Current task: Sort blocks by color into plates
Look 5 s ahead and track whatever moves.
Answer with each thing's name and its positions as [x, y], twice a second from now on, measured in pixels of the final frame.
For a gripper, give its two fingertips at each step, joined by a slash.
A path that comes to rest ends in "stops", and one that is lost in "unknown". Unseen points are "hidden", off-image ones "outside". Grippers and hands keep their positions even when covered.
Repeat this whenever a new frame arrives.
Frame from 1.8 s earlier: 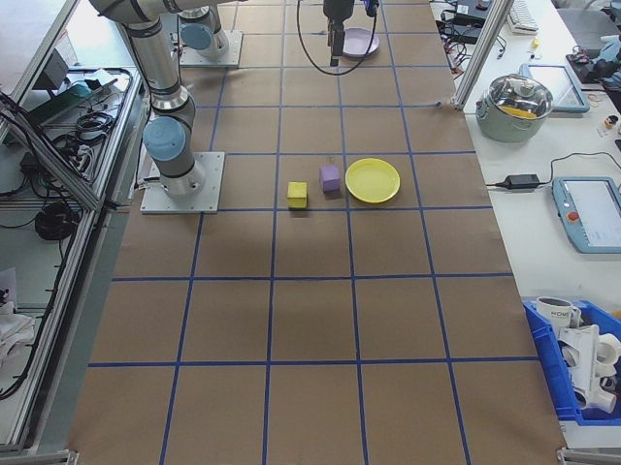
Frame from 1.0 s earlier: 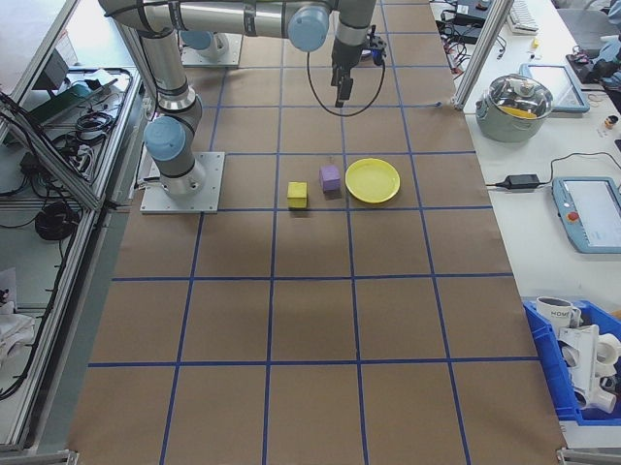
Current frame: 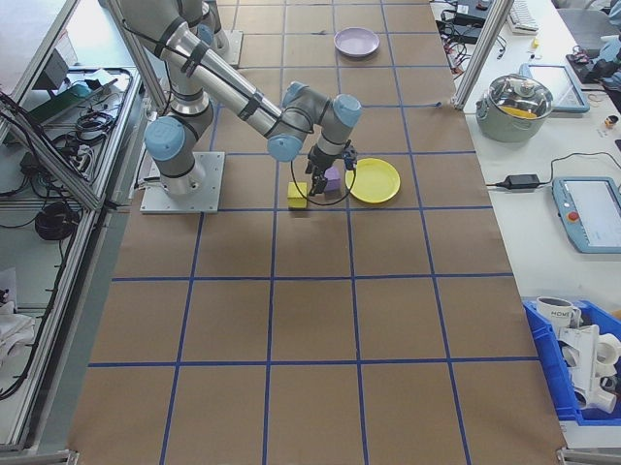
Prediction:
yellow block: [297, 195] [301, 192] [304, 188] [314, 185] [338, 181] [362, 177] [372, 177] stops
purple block: [330, 178] [330, 178] [330, 178] [330, 178] [330, 178] [330, 178] [330, 178] [330, 178] [330, 178] [330, 178] [326, 163]
left gripper: [312, 196]/[310, 184] [310, 194]/[309, 183] [307, 193]/[307, 183] [312, 191]/[313, 181] [335, 186]/[339, 178] [359, 182]/[365, 174] [361, 181]/[366, 173] [347, 184]/[350, 174] [333, 186]/[334, 174] [330, 184]/[331, 174] [326, 167]/[326, 158]

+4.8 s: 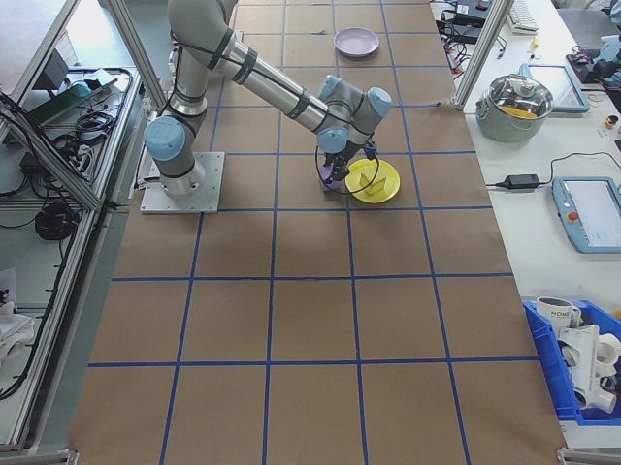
purple block: [330, 178] [321, 140] [312, 102] [306, 76] [309, 79] [308, 81] [307, 83] stops
left gripper: [330, 183]/[330, 173] [320, 144]/[321, 135] [310, 104]/[312, 98] [304, 78]/[306, 72] [306, 81]/[309, 74] [312, 82]/[314, 75] [320, 81]/[322, 74] [329, 80]/[330, 73] [319, 69]/[320, 61] [309, 58]/[309, 50] [308, 58]/[308, 50]

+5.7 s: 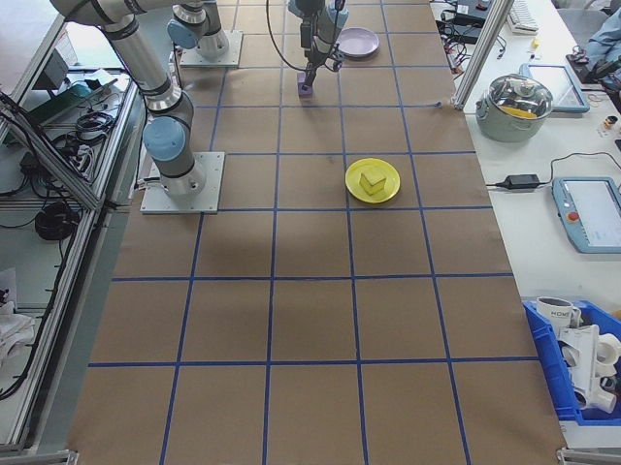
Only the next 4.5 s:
purple block: [305, 85] [304, 83] [314, 72] [333, 51] [353, 31] [362, 32] [363, 40] stops
right gripper: [306, 89]/[307, 80] [304, 86]/[305, 79] [313, 74]/[315, 68] [332, 53]/[334, 47] [351, 33]/[354, 27] [360, 28]/[363, 21] [362, 20]/[365, 13] outside outside outside

